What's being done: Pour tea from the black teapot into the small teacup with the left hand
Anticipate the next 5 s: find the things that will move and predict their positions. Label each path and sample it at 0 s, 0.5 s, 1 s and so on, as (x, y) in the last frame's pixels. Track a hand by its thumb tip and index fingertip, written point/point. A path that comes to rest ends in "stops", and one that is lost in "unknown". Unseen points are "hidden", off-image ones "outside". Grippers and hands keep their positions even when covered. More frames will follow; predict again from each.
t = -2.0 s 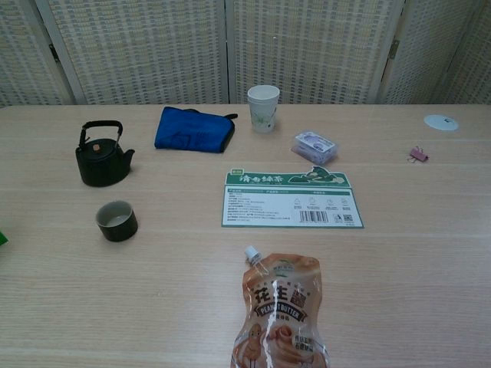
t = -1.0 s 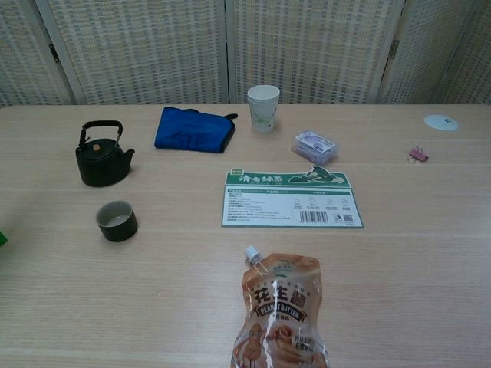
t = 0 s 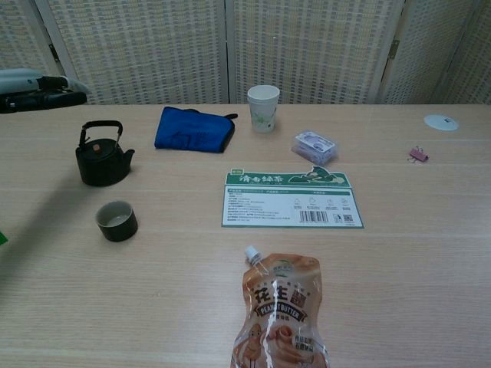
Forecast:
black teapot: (104, 158) (104, 158) (104, 158) (103, 158) (103, 160) (100, 163) (99, 165) (98, 167) stops
left robot hand: (85, 97)/(73, 96) (112, 109)/(95, 107) (123, 112)/(101, 114) (128, 117)/(105, 124) (135, 120)/(106, 132) (135, 117)/(102, 134) (130, 113)/(98, 131) (110, 114)/(79, 129) (75, 152)/(70, 128) (64, 177)/(87, 133) (74, 175)/(90, 136)

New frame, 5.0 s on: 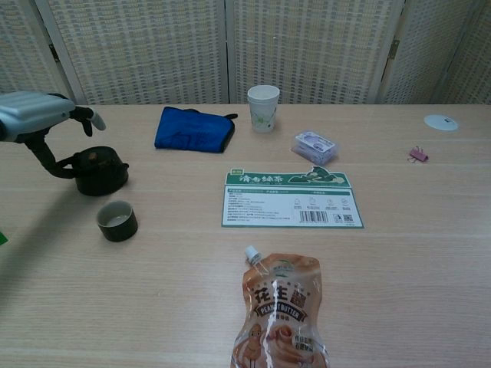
black teapot: (97, 171) (104, 161) (104, 160) (104, 159) (104, 159) (104, 160) (103, 162) (102, 164) (102, 166) (100, 169) (87, 174)
left robot hand: (74, 175)/(90, 136) (77, 166)/(87, 127) (76, 172)/(85, 126) (69, 182)/(80, 133) (66, 190)/(78, 142) (64, 191)/(77, 147) (68, 197)/(79, 162) (70, 203)/(77, 174) (69, 210)/(69, 185) (71, 214)/(57, 192) (93, 176)/(38, 177)

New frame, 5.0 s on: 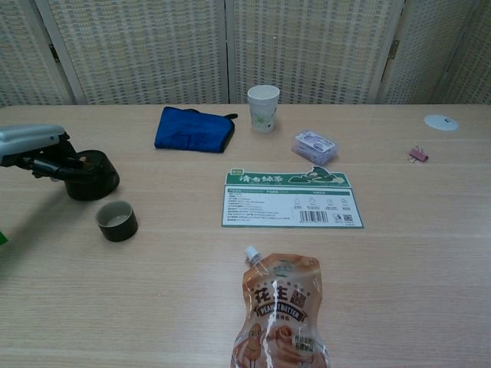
black teapot: (87, 174) (77, 177) (63, 159) (38, 147) (29, 143) (27, 145) (30, 152) (31, 158) (33, 160) (30, 158) (53, 161)
left robot hand: (93, 176)/(38, 177) (94, 140)/(41, 157) (84, 123)/(29, 133) (63, 104)/(9, 112) (45, 94)/(1, 107) (38, 89)/(0, 106) (44, 91)/(0, 110) (45, 100)/(1, 119) (47, 116)/(5, 131) (54, 122)/(12, 136) (83, 134)/(42, 147)

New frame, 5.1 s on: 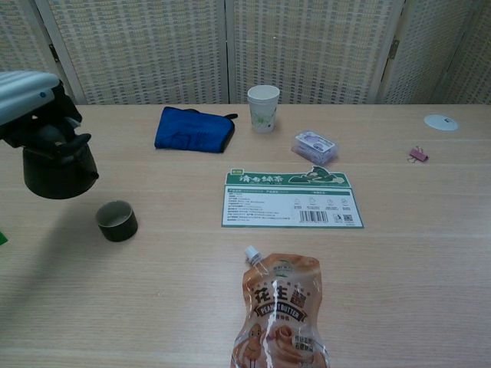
black teapot: (59, 163) (75, 163) (74, 163) (67, 159) (64, 155) (63, 155) (64, 155) (64, 157) (74, 157) (78, 159) (72, 157)
left robot hand: (90, 136)/(49, 149) (109, 145)/(69, 156) (111, 156)/(72, 163) (104, 157)/(66, 163) (101, 156)/(64, 162) (101, 157)/(62, 162) (102, 157)/(63, 162) (103, 156)/(63, 161) (101, 135)/(64, 149) (92, 109)/(58, 136) (85, 85)/(48, 130)

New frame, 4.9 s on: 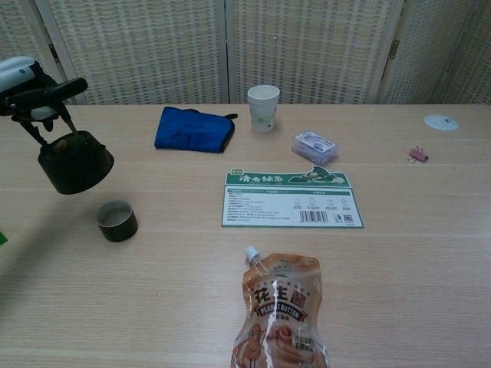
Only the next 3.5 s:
black teapot: (73, 156) (67, 161) (67, 173) (71, 178) (70, 189) stops
left robot hand: (85, 83)/(49, 130) (83, 92)/(44, 130) (91, 119)/(46, 143) (96, 133)/(51, 152) (97, 146)/(58, 159) (90, 142)/(68, 149) (73, 121)/(66, 114) outside

